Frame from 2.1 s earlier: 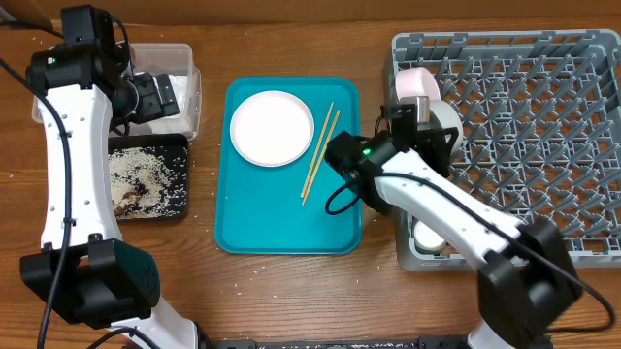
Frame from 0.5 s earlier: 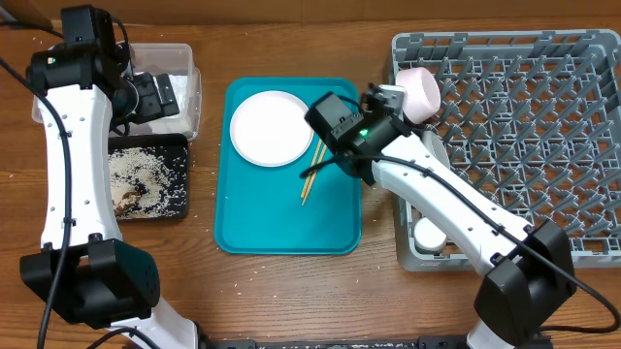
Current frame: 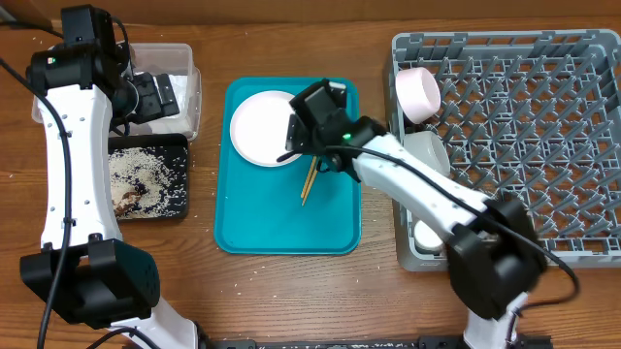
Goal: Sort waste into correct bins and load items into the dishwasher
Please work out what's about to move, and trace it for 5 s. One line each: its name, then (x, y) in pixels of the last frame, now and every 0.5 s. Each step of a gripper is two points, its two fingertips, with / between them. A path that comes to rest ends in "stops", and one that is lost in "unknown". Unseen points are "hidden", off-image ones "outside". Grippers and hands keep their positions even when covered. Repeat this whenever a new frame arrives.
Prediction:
pale pink plate: (272, 128) (272, 128) (259, 143) (284, 151) (389, 66) (513, 80) (489, 101) (482, 105) stops
robot's right gripper: (294, 133)/(327, 138) (286, 150)/(312, 155) (301, 157)/(302, 157) (332, 143)/(333, 143) (499, 63)/(500, 63) (547, 77)/(547, 77) (507, 96)/(523, 94) (468, 83)/(528, 88) (333, 105)/(367, 108) (321, 141)/(345, 148) (327, 151)/(342, 156)

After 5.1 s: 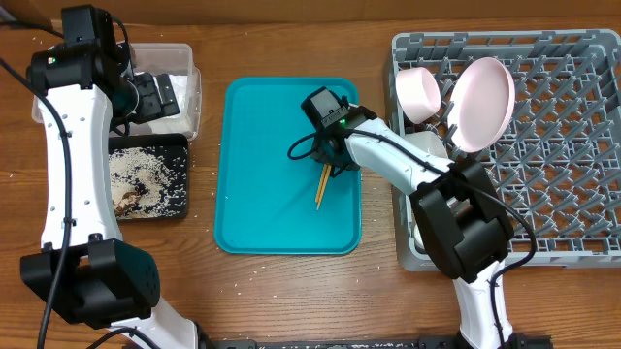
wooden chopstick: (328, 154) (316, 157) (275, 152) (245, 114) (243, 108) stops
wooden chopstick: (330, 160) (333, 163) (339, 167) (339, 167) (341, 168) (371, 163) (501, 119) (533, 146) (531, 165) (526, 173) (526, 173)
robot's right gripper: (328, 155)/(340, 158) (331, 171)/(332, 171) (343, 172)/(343, 172) (329, 145)/(345, 147) (341, 166)/(342, 166) (350, 148)/(350, 148) (519, 100)/(519, 100) (537, 149)/(538, 150) (507, 107)/(535, 133) (294, 63)/(322, 74) (252, 89)/(272, 101)

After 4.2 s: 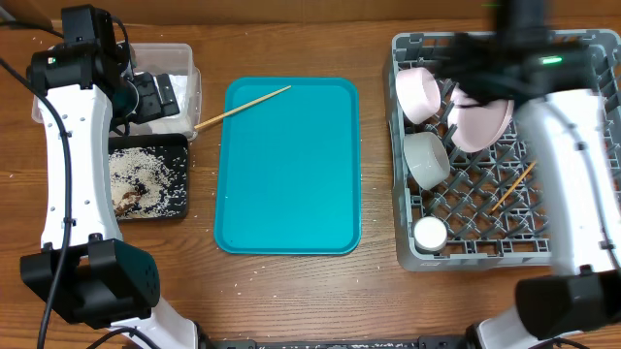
robot's right gripper: (423, 60)/(452, 79) (268, 86)/(293, 95) (248, 94)/(268, 106) (239, 99)/(258, 111) (235, 95)/(253, 107) (243, 104)/(252, 110) (246, 105)/(254, 108) (245, 102)/(256, 106) (253, 114)/(265, 116) (252, 107)/(266, 106) (241, 90)/(252, 86)

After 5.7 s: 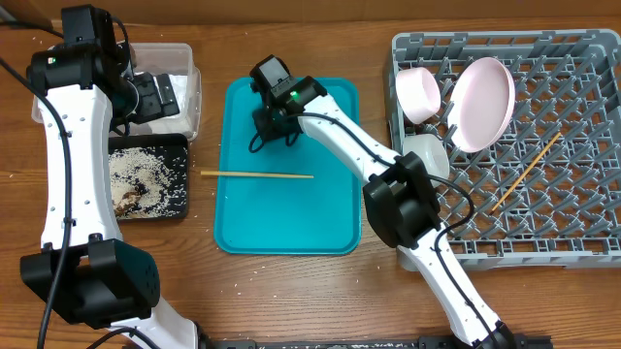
wooden chopstick: (257, 174) (258, 200) (259, 210) (255, 198) (255, 185) (255, 181) (255, 183) (255, 188) (279, 172) (401, 146) (558, 116)
robot's right gripper: (265, 132)/(277, 128) (275, 164)/(294, 154) (251, 242)/(264, 220) (259, 229)/(271, 206) (240, 192)/(250, 167) (252, 188)/(262, 163) (252, 193)/(260, 175) (256, 192)/(260, 186) (282, 186)/(283, 186) (420, 77)/(421, 77) (579, 110)/(580, 111)

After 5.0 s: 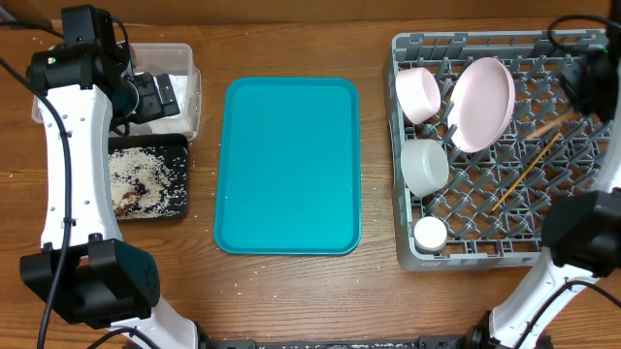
wooden chopstick: (569, 114) (568, 166) stops
robot's left gripper: (122, 124)/(172, 107) (122, 124)/(172, 107) (122, 124)/(172, 107) (122, 124)/(172, 107) (122, 124)/(172, 107) (122, 124)/(172, 107) (122, 124)/(172, 107) (122, 124)/(172, 107) (119, 113)/(175, 98) (104, 96)/(172, 87) (170, 176)/(224, 181)
robot's right gripper: (581, 115)/(582, 115) (554, 130)/(575, 146) (501, 106)/(556, 135) (540, 171)/(613, 187) (517, 169)/(583, 174) (447, 192)/(496, 188) (444, 197)/(492, 193) stops

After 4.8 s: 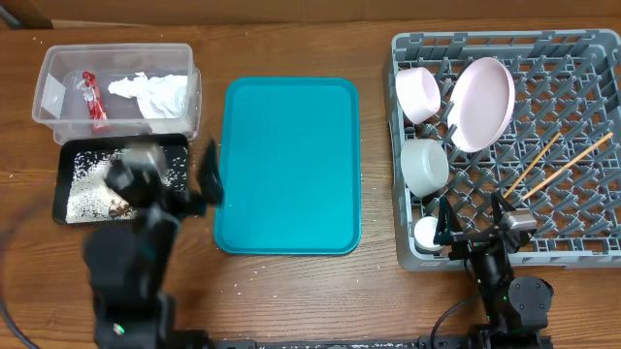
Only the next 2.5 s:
robot's left gripper: (154, 141)/(213, 145) (175, 194)/(227, 198) (176, 205)/(226, 205) stops

